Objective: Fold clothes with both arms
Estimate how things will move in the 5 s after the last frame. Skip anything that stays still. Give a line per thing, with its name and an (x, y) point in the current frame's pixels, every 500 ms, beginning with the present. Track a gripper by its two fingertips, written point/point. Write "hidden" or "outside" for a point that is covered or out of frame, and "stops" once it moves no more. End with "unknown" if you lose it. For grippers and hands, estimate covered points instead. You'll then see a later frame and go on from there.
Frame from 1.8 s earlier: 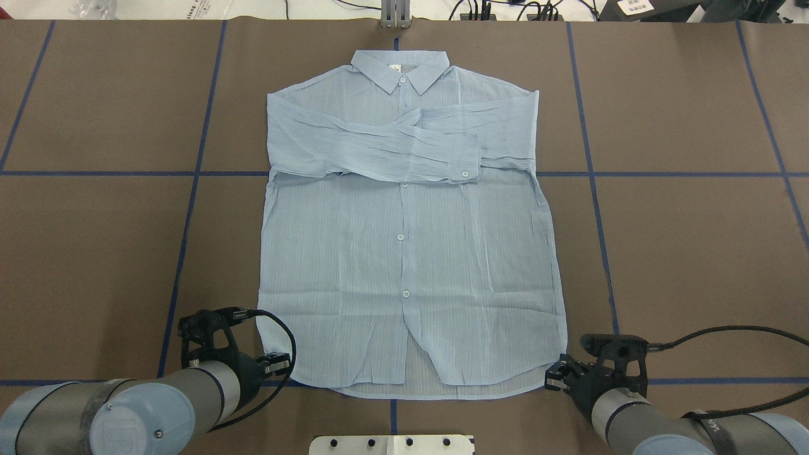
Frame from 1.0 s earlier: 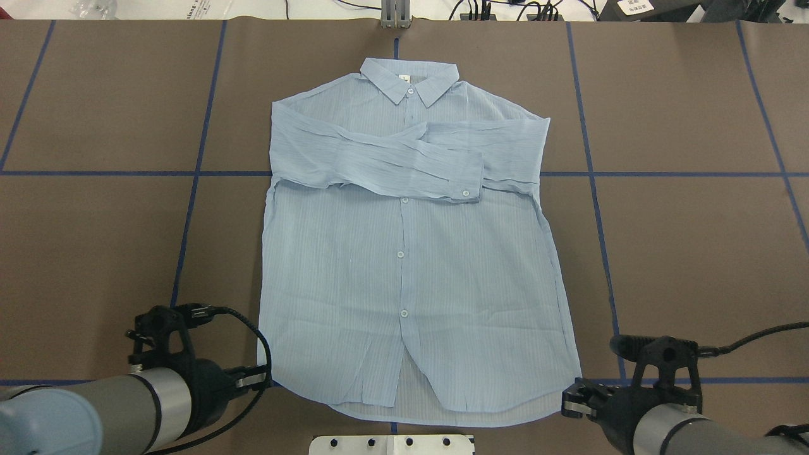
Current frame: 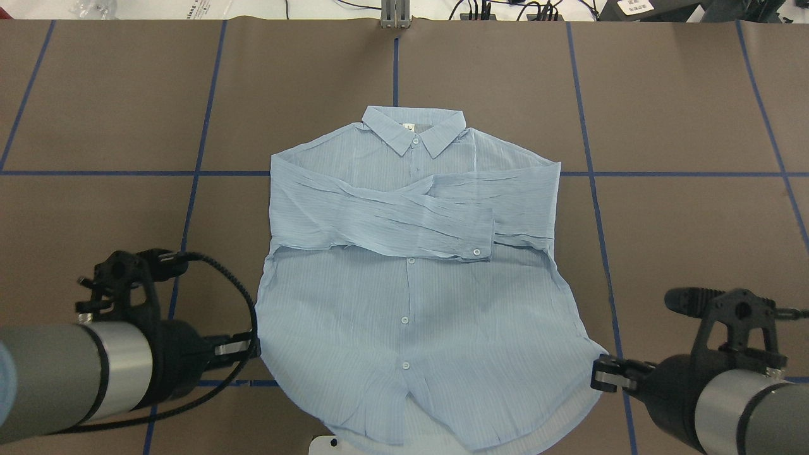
light blue shirt: (417, 292) (411, 228) (412, 217) (412, 216) (412, 214) (413, 210) stops
robot's left gripper: (271, 298)/(271, 298) (273, 194)/(273, 194) (287, 162)/(287, 162) (289, 154)/(289, 154) (285, 158)/(285, 158) (288, 143)/(288, 143) (286, 143)/(286, 143) (284, 140)/(284, 140) (280, 135)/(280, 135) (274, 134)/(276, 134) (264, 143)/(288, 145)
robot's right gripper: (583, 329)/(583, 329) (535, 230)/(536, 230) (530, 170)/(531, 170) (534, 156)/(534, 156) (542, 154)/(542, 154) (547, 142)/(548, 142) (553, 144)/(554, 144) (553, 144)/(554, 144) (550, 141)/(556, 142) (547, 140)/(559, 141) (531, 138)/(574, 143)

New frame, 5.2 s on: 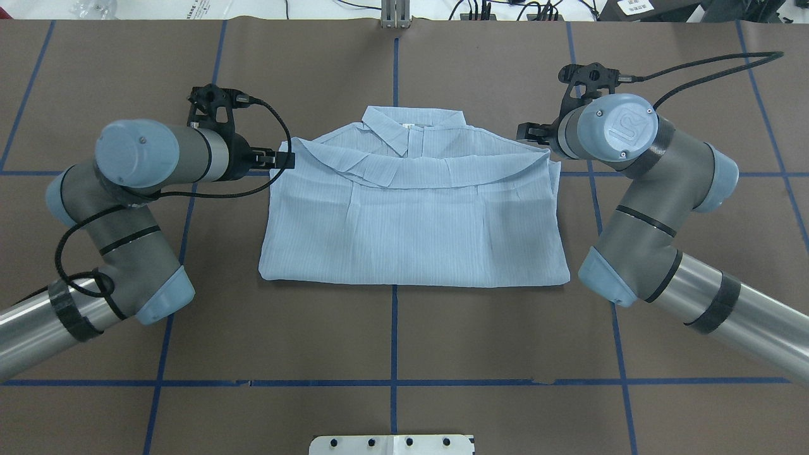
light blue shirt: (413, 206) (413, 206) (413, 206) (413, 206) (413, 206) (413, 206) (413, 206) (413, 206) (411, 205) (389, 192) (362, 177)
robot's left gripper: (255, 158)/(292, 162) (260, 222)/(301, 223) (260, 244)/(300, 245) (273, 256)/(299, 256) (274, 262)/(299, 262) (268, 269)/(290, 270) (271, 275)/(289, 275) (279, 274)/(280, 274) (246, 232)/(247, 232) (213, 146)/(214, 147) (227, 66)/(228, 66)
robot's right gripper: (530, 137)/(576, 143) (531, 139)/(577, 146) (531, 140)/(577, 146) (531, 141)/(577, 147) (530, 141)/(576, 148) (530, 142)/(576, 148) (529, 143)/(575, 150) (528, 143)/(574, 149) (527, 143)/(573, 150) (521, 145)/(567, 152) (508, 152)/(553, 160)

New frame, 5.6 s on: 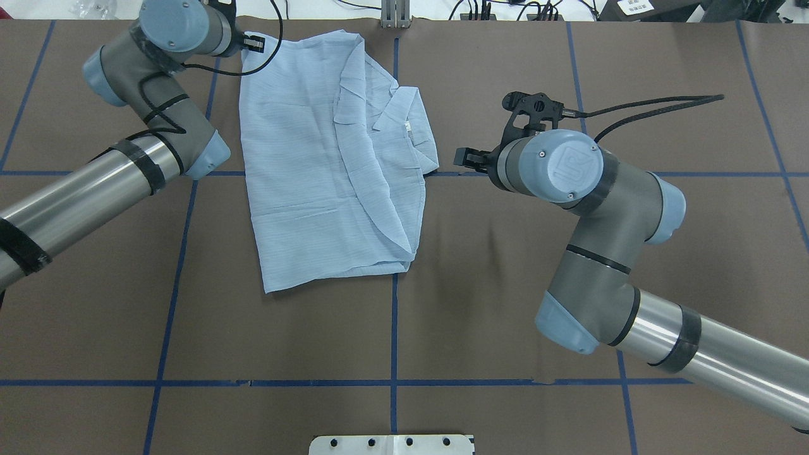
robot's left gripper: (242, 43)/(248, 45) (213, 46)/(250, 56) (208, 46)/(250, 57) (203, 51)/(245, 61) (198, 53)/(241, 64) stops
robot's right gripper: (469, 162)/(515, 172) (420, 185)/(467, 200) (378, 203)/(425, 209) (368, 207)/(407, 189) (377, 219)/(404, 194) (378, 224)/(401, 201) (378, 227)/(400, 205) (376, 228)/(398, 207) (376, 227)/(396, 208) (385, 218)/(388, 215) (387, 213)/(387, 213)

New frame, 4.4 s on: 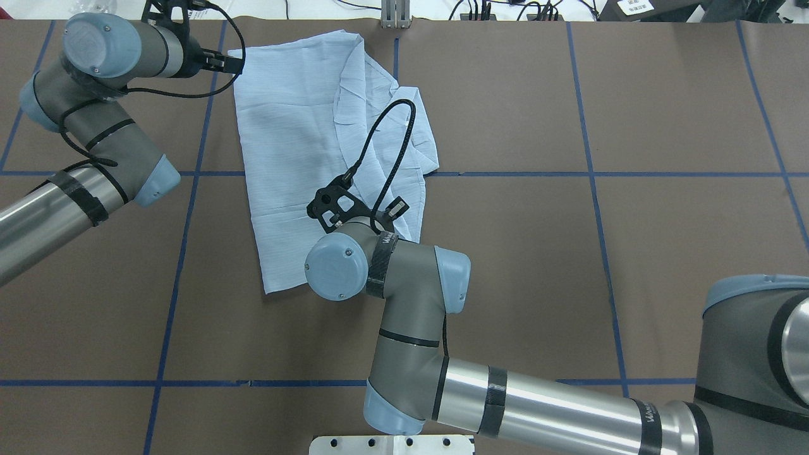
robot's left gripper: (197, 55)/(240, 66) (198, 55)/(240, 66) (199, 56)/(241, 67) (199, 58)/(242, 69) (202, 59)/(244, 69) (200, 76)/(241, 85) (201, 111)/(241, 114) (203, 119)/(243, 123) stops
robot's right gripper: (382, 221)/(391, 213) (385, 215)/(385, 215) (409, 205)/(409, 205) (442, 215)/(445, 213) (419, 212)/(456, 194) (407, 209)/(455, 209) (404, 216)/(442, 244) (404, 242)/(436, 273) (397, 250)/(419, 273) (390, 253)/(407, 272) (390, 255)/(402, 268)

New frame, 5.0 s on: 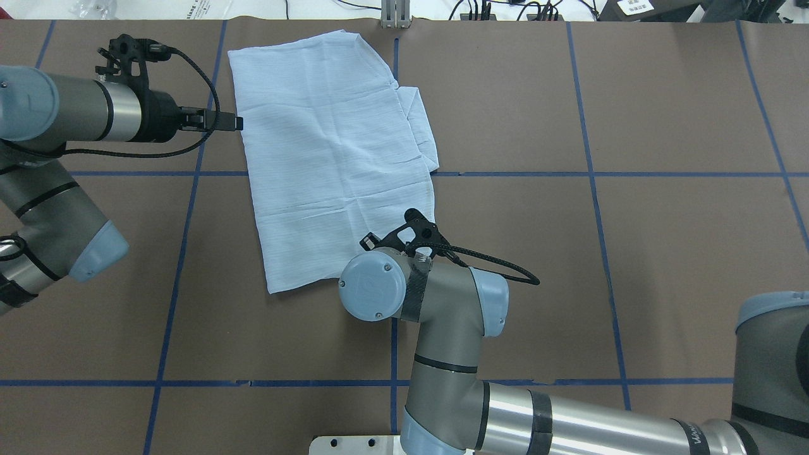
robot's left gripper: (203, 121)/(242, 125) (203, 122)/(243, 125) (218, 138)/(257, 141) (240, 199)/(278, 198) (252, 245)/(289, 238) (271, 264)/(293, 259) (277, 279)/(299, 275) (272, 287)/(296, 283) stops
robot's right gripper: (391, 256)/(400, 266) (396, 259)/(396, 259) (394, 256)/(394, 256) (395, 253)/(395, 253) stops

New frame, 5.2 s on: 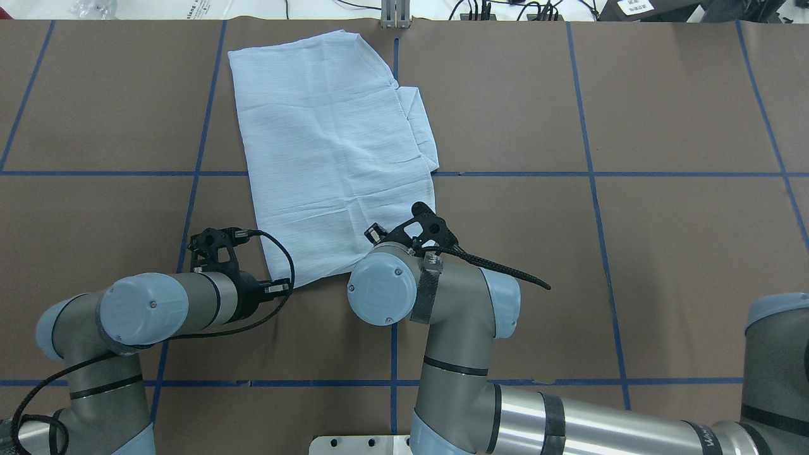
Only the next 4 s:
light blue shirt: (334, 159) (344, 168) (360, 188) (376, 229) (389, 260) (388, 246) (387, 231) (386, 217) (384, 210)
robot's left gripper: (279, 289)/(287, 288) (293, 286)/(293, 286) (316, 287)/(317, 287) (338, 357)/(338, 357) (332, 376)/(332, 375) (338, 310)/(339, 310) (323, 215)/(323, 215) (309, 164)/(309, 164) (296, 151)/(296, 150)
robot's right gripper: (398, 249)/(398, 249) (404, 251)/(404, 251) (434, 297)/(434, 297) (453, 362)/(453, 362) (457, 354)/(457, 355) (441, 285)/(441, 285) (422, 202)/(422, 202) (396, 152)/(397, 152) (396, 141)/(396, 141)

